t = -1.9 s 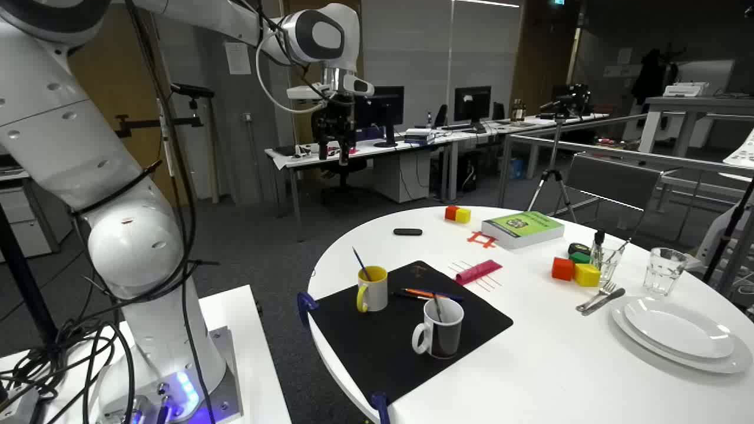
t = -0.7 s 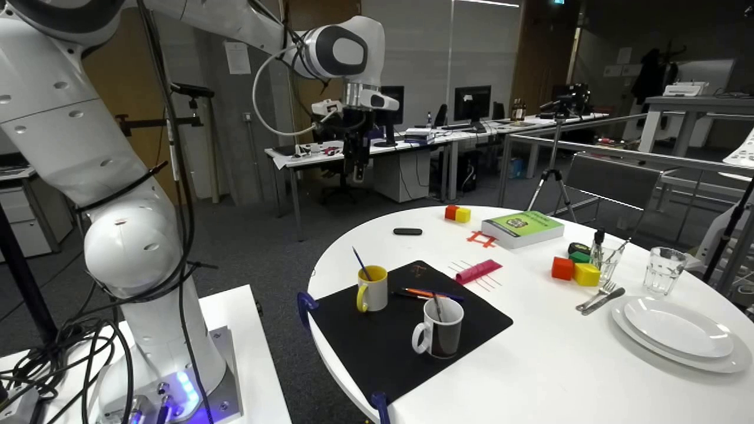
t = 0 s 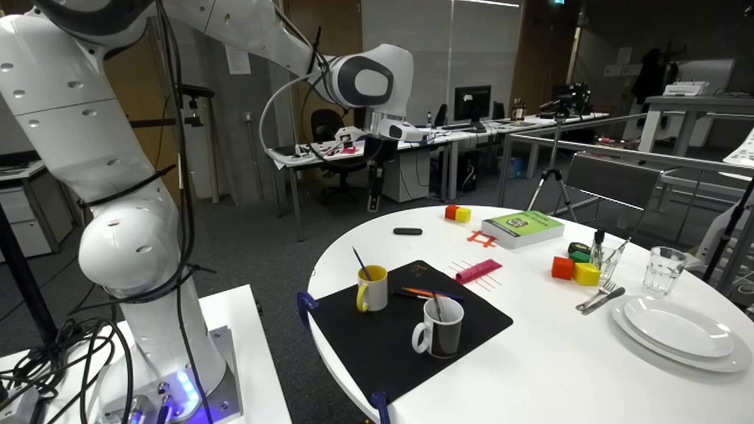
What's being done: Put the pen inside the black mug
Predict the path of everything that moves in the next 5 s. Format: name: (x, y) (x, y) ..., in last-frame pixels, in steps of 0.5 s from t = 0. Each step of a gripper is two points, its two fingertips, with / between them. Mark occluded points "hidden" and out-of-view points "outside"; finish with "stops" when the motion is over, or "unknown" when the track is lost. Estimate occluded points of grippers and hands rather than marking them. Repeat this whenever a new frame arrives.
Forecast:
gripper: (374, 212)/(372, 201) (394, 232)/(395, 218) (401, 238)/(404, 223) (399, 243)/(400, 228) (406, 262)/(407, 245) (409, 274)/(413, 256) (407, 275)/(411, 257) (405, 291)/(409, 273) (405, 301)/(410, 282) (410, 307)/(414, 288) (411, 311)/(415, 293)

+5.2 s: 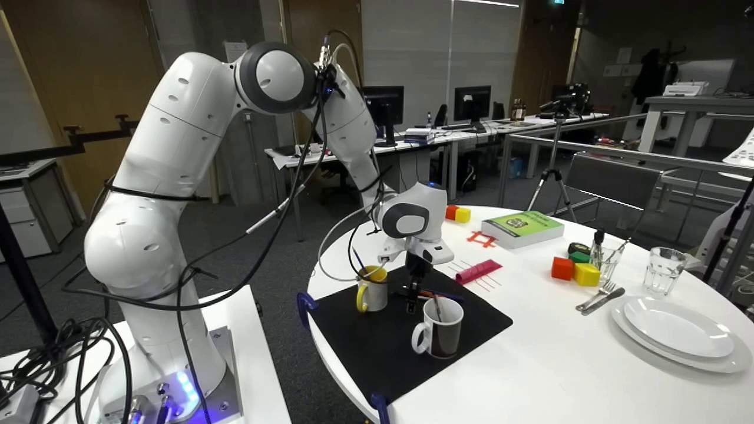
gripper: (412, 312)/(415, 294) (413, 312)/(416, 294) (422, 316)/(425, 298) (430, 315)/(433, 297) (430, 312)/(433, 294) (426, 309)/(429, 292) (427, 307)/(428, 297) (427, 303)/(427, 303) (430, 299)/(430, 299) (432, 291)/(432, 291) (421, 294)/(422, 284)

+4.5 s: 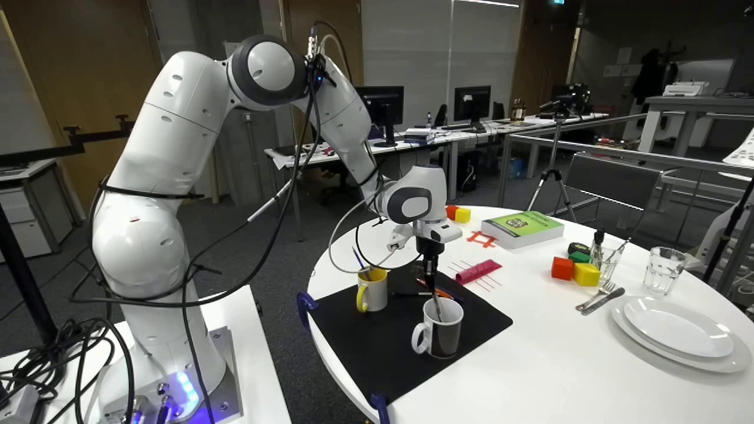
gripper: (433, 292)/(433, 291) (422, 294)/(423, 285) (418, 295)/(419, 279) (417, 298)/(418, 282) (417, 300)/(418, 284) (415, 305)/(416, 289) (416, 304)/(417, 296) (417, 301)/(417, 299) (418, 301)/(418, 299) (419, 300)/(419, 299) (425, 293)/(425, 291)

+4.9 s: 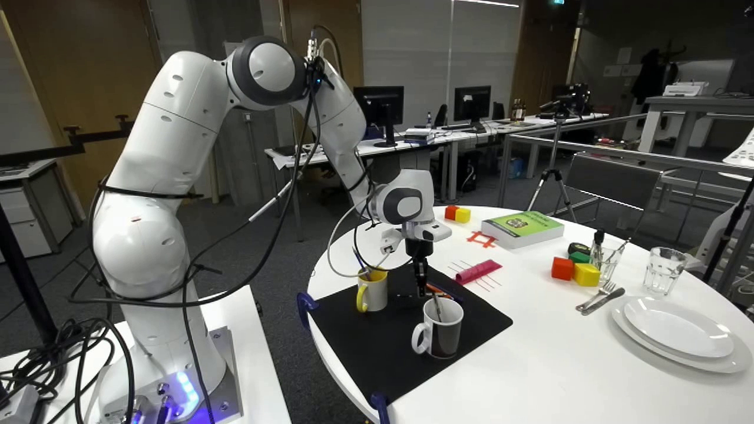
black pen: (421, 296) (437, 280) (453, 264) (465, 253) (462, 263) (459, 274) (457, 284) (458, 291) (458, 297) (455, 303) (448, 316)
gripper: (423, 296)/(422, 294) (434, 281)/(434, 279) (454, 264)/(453, 262) (467, 252)/(467, 251) (463, 255)/(463, 254) (459, 272)/(459, 271) (459, 284)/(459, 283) (459, 291)/(459, 290) (458, 297)/(458, 296) (456, 303)/(456, 302) (456, 309)/(456, 302)

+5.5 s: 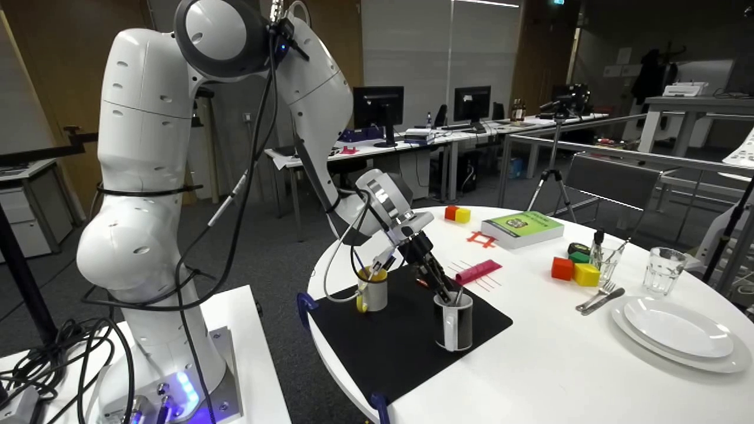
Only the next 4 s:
gripper: (451, 301)/(450, 289) (447, 297)/(445, 283) (445, 288)/(443, 273) (432, 280)/(431, 263) (413, 273)/(411, 255) (407, 270)/(403, 255) (410, 261)/(400, 249) (425, 252)/(406, 246) (430, 246)/(408, 243)

